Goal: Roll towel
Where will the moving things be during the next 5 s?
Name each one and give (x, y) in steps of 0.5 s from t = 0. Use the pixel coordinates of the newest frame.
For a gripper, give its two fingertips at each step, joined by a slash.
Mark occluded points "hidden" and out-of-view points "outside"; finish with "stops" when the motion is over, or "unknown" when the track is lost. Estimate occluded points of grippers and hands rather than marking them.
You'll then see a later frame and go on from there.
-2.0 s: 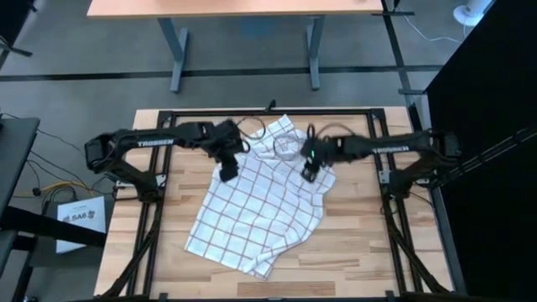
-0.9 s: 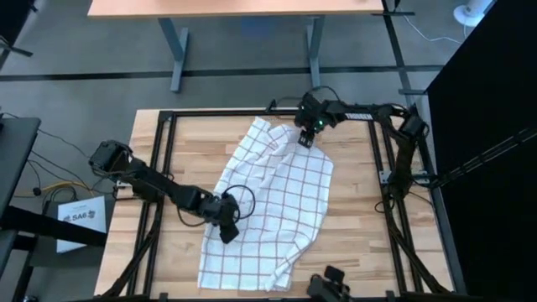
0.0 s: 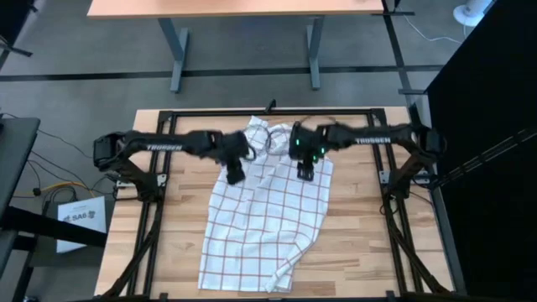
white checkered towel: (265, 207) (265, 207) (265, 207) (265, 207) (265, 207) (269, 205) (273, 202) stops
left gripper: (240, 174)/(237, 159) (244, 163)/(240, 148) (246, 160)/(240, 145) (243, 155)/(237, 141) (245, 157)/(240, 146) (245, 157)/(241, 147) (245, 157)/(241, 147) (245, 157)/(241, 147) (247, 152)/(242, 141) stops
right gripper: (302, 169)/(302, 153) (304, 146)/(310, 130) (306, 139)/(315, 125) (301, 139)/(306, 127) (303, 136)/(304, 132) (310, 137)/(311, 134) (319, 138)/(321, 135) (314, 132)/(320, 122) (315, 144)/(319, 129) (317, 183)/(317, 167) (317, 237)/(314, 220)

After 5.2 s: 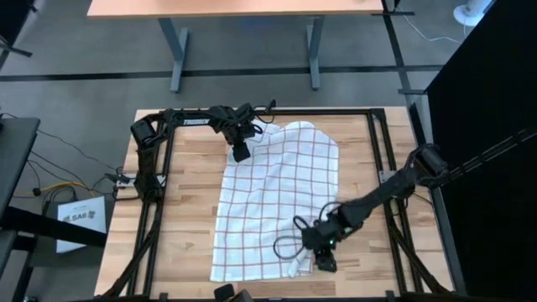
white checkered towel: (275, 202) (275, 202) (275, 202) (276, 206) (280, 211) (285, 214) (290, 216) (293, 217) (291, 218) stops
left gripper: (247, 149)/(243, 138) (246, 150)/(242, 139) (246, 150)/(242, 139) (246, 150)/(242, 139) (247, 150)/(243, 139) (249, 150)/(245, 139) (251, 150)/(247, 139) (251, 153)/(247, 141) (247, 161)/(243, 149) (242, 169)/(240, 157) (240, 174)/(237, 161)
right gripper: (316, 258)/(312, 241) (311, 256)/(305, 238) (310, 250)/(306, 241) (322, 257)/(319, 247) (331, 253)/(329, 238) (325, 220)/(325, 204) (318, 187)/(322, 171) (313, 163)/(319, 148) (308, 152)/(315, 139) (303, 142)/(311, 130) (299, 141)/(307, 131)

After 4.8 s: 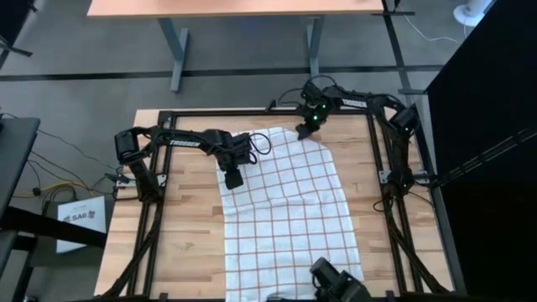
left gripper: (240, 174)/(237, 161) (240, 174)/(237, 161) (240, 174)/(237, 161) (240, 174)/(237, 161) (240, 174)/(237, 161) (240, 174)/(237, 161) (240, 174)/(237, 161) (240, 174)/(237, 161) (239, 174)/(237, 161) (241, 177)/(240, 164) (237, 206)/(238, 192)
right gripper: (300, 136)/(309, 125) (298, 149)/(303, 140) (296, 162)/(298, 154) (295, 170)/(295, 163) (297, 168)/(297, 163) (299, 167)/(299, 163) (302, 162)/(303, 159) (318, 132)/(320, 129) (326, 115)/(328, 113) (324, 128)/(328, 119) (334, 173)/(331, 158)

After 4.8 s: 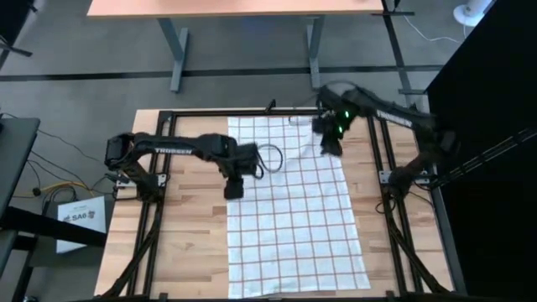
left gripper: (242, 185)/(242, 171) (230, 237)/(233, 222) (218, 272)/(224, 248) (224, 275)/(229, 253) (230, 278)/(234, 257) (234, 279)/(237, 260) (227, 297)/(229, 277) (224, 300)/(226, 279) (223, 298)/(225, 284) (225, 293)/(226, 288) (226, 292)/(226, 289)
right gripper: (325, 147)/(326, 133) (347, 212)/(340, 197) (343, 271)/(337, 248) (343, 274)/(338, 252) (343, 276)/(338, 256) (341, 279)/(337, 258) (341, 287)/(336, 266) (340, 294)/(335, 274) (339, 297)/(335, 280) (338, 294)/(335, 283) (339, 291)/(338, 288)

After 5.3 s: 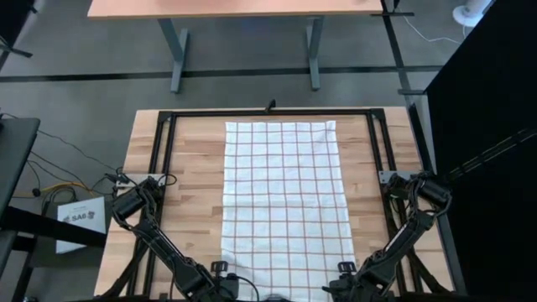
right gripper: (341, 293)/(341, 289) (341, 294)/(337, 277) (345, 299)/(342, 287) (346, 300)/(343, 293) (347, 300)/(343, 289) (346, 298)/(345, 294) (346, 297)/(345, 294) (346, 300)/(346, 297) (351, 300)/(350, 300) (347, 300)/(347, 295) (344, 300)/(343, 293)

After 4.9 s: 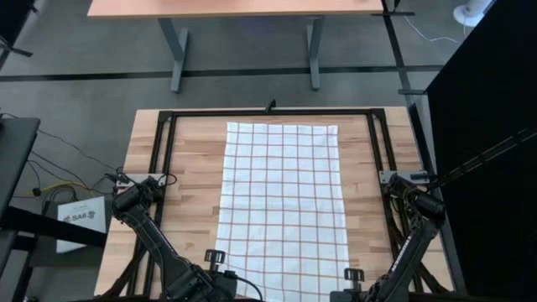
white checkered towel: (283, 217) (283, 216) (283, 216) (283, 216) (283, 216) (283, 216) (283, 216) (284, 217) (285, 213) (286, 204) (287, 192)
left gripper: (224, 289)/(224, 286) (225, 287)/(225, 284) (225, 285)/(225, 283) (225, 284)/(225, 282) (226, 284)/(226, 281) (226, 284)/(226, 281) (226, 284)/(226, 281) (225, 283)/(225, 280) (218, 272)/(218, 269) (220, 242)/(220, 240) (228, 199)/(228, 197)
right gripper: (344, 300)/(343, 293) outside outside outside outside outside outside outside (355, 290)/(356, 287) (352, 267)/(353, 264) (347, 228)/(348, 225)

